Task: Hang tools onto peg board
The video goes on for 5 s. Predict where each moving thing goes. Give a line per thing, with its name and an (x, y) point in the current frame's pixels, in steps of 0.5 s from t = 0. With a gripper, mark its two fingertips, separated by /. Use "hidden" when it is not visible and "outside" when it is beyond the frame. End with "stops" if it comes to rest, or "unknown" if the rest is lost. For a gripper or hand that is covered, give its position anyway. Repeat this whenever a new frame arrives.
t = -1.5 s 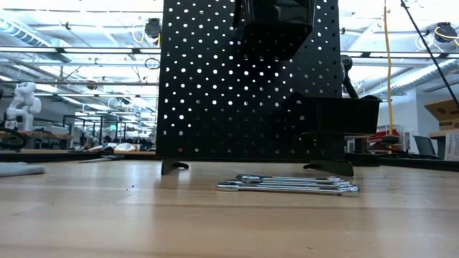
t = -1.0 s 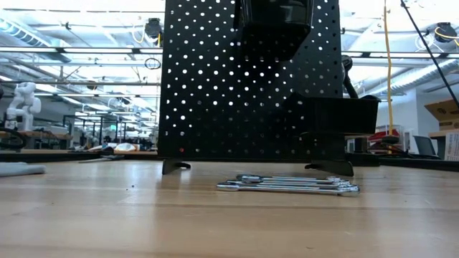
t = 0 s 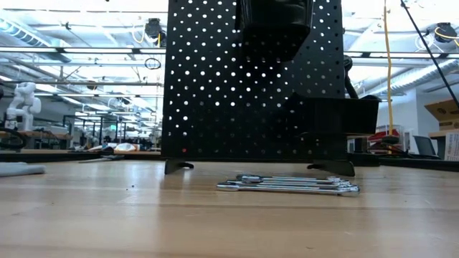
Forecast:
black pegboard with bins: (254, 74) (252, 74) (250, 74) (250, 74) (250, 74) (247, 74) (244, 75) (244, 75) (243, 75) (242, 75) (239, 75)

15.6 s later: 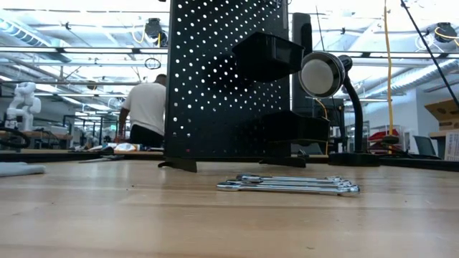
black pegboard with bins: (232, 75) (234, 75) (234, 75) (233, 75) (233, 75) (233, 75) (233, 75) (234, 75) (240, 75) (245, 75) (250, 75)
black-handled pliers: hidden hidden hidden hidden (386, 27) (386, 114) (392, 145) (400, 161) (408, 161) (417, 161) (427, 161)
right gripper: outside outside outside outside (333, 43)/(332, 36) (327, 134)/(333, 130) (336, 167)/(344, 163) (348, 182)/(357, 179) (355, 185)/(366, 181) (368, 188)/(384, 185) (382, 191)/(401, 189)

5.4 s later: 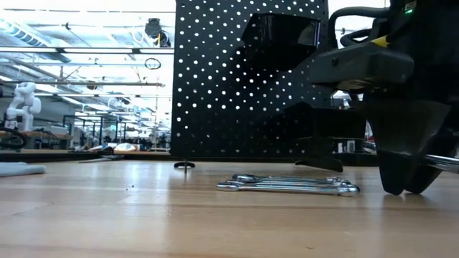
black-handled pliers: (435, 161) (427, 172) (420, 183) (416, 190) stops
left gripper: outside outside outside outside outside outside outside outside (149, 8)/(118, 45) (129, 4)/(101, 38) (98, 0)/(77, 25)
right gripper: (393, 193)/(415, 192) (368, 182)/(392, 180) (342, 171)/(370, 168) (332, 164)/(355, 162) (343, 164)/(356, 162) (345, 164)/(354, 162) (336, 161)/(345, 159) (325, 157)/(335, 154) (310, 135)/(320, 132) (287, 63)/(296, 60) (293, 6)/(305, 4)

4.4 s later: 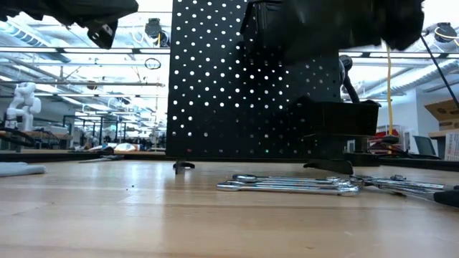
large silver wrench: (288, 189) (288, 189) (288, 189) (288, 189) (288, 189) (271, 194) (260, 197) (260, 197) (260, 197) (260, 197) (242, 209)
medium silver wrench: (289, 185) (289, 185) (289, 185) (289, 185) (289, 185) (287, 184) (285, 184) (285, 184) (285, 184) (285, 184) (270, 188)
small silver wrench: (288, 180) (288, 180) (288, 180) (288, 180) (288, 180) (288, 180) (288, 180) (288, 180) (288, 180) (288, 180) (278, 182)
left gripper: (137, 6)/(106, 47) (102, 0)/(82, 23) (105, 9)/(83, 41) (119, 23)/(91, 47) (130, 25)/(98, 48) (135, 26)/(102, 47) (136, 27)/(102, 47) (136, 27)/(102, 47) (136, 27)/(102, 47) (136, 30)/(102, 49) (136, 32)/(102, 49)
right gripper: (287, 63)/(296, 60) (293, 6)/(305, 4) (289, 77)/(298, 75) (276, 140)/(285, 136) (264, 184)/(272, 178) (239, 199)/(246, 192) (233, 164)/(241, 160) (234, 166)/(242, 162) (239, 174)/(245, 171) (244, 183)/(249, 179) (228, 187)/(234, 182)

